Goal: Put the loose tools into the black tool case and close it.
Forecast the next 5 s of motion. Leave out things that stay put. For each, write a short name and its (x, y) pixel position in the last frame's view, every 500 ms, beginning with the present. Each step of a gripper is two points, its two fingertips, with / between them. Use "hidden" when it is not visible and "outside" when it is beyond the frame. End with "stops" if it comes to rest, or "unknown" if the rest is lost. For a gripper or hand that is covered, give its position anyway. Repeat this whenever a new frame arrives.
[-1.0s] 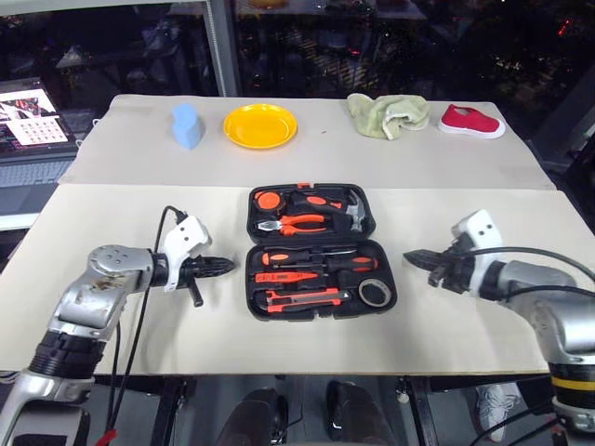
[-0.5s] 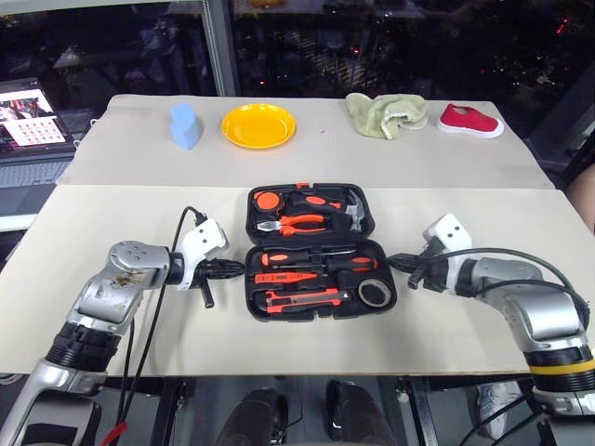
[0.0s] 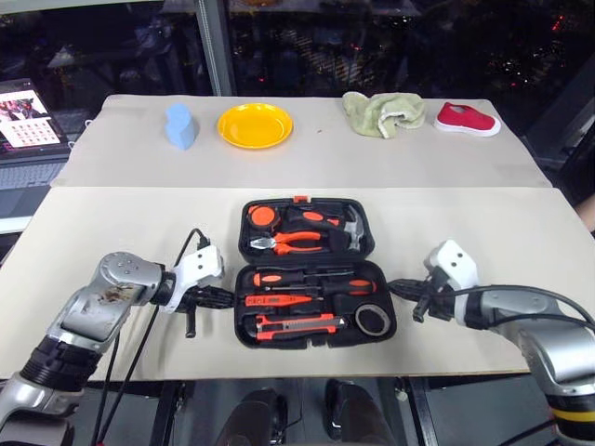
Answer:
black tool case: (312, 274) (306, 283) (308, 289) (315, 293) (323, 294) (327, 291) (328, 266) (327, 250) (323, 242) (317, 253) (309, 274)
left gripper: (235, 297)/(235, 302) (217, 289)/(220, 299) (235, 263)/(235, 271) (257, 240)/(254, 245) (250, 242)/(248, 245) (251, 242)/(250, 246) (252, 227)/(252, 231) (255, 217)/(255, 221) (250, 212)/(252, 216) (247, 214)/(249, 219) (197, 212)/(220, 234)
right gripper: (387, 283)/(387, 287) (398, 290)/(392, 298) (389, 273)/(385, 280) (372, 252)/(375, 257) (371, 252)/(373, 256) (378, 246)/(381, 250) (385, 226)/(386, 230) (391, 224)/(389, 228) (395, 217)/(390, 221) (395, 237)/(388, 243) (411, 268)/(391, 293)

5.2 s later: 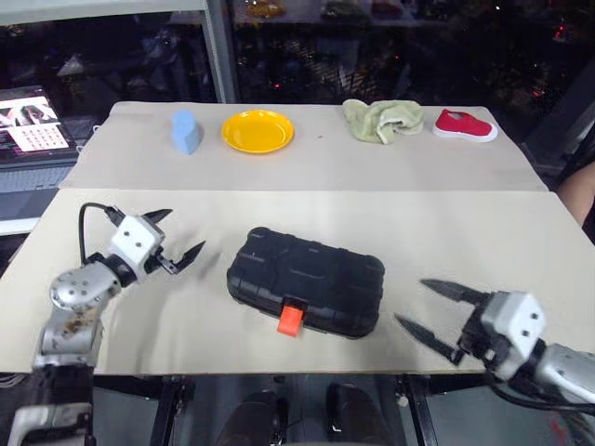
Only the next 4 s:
black tool case: (306, 282) (311, 284) (316, 284) (324, 281) (328, 280) (327, 281) (327, 281) (321, 278) (324, 273)
left gripper: (173, 210)/(206, 241) (253, 204)/(261, 228) (271, 234)/(270, 238) (292, 229)/(291, 233) (333, 258)/(332, 261) (345, 287)/(342, 289) (344, 285)/(341, 287) (350, 282)/(347, 284) (355, 279)/(352, 282)
right gripper: (419, 281)/(393, 314) (373, 358)/(367, 371) (358, 337)/(357, 340) (382, 323)/(382, 326) (384, 321)/(384, 324) (362, 322)/(362, 325) (357, 323)/(357, 326) (347, 315)/(346, 318) (345, 289)/(344, 293)

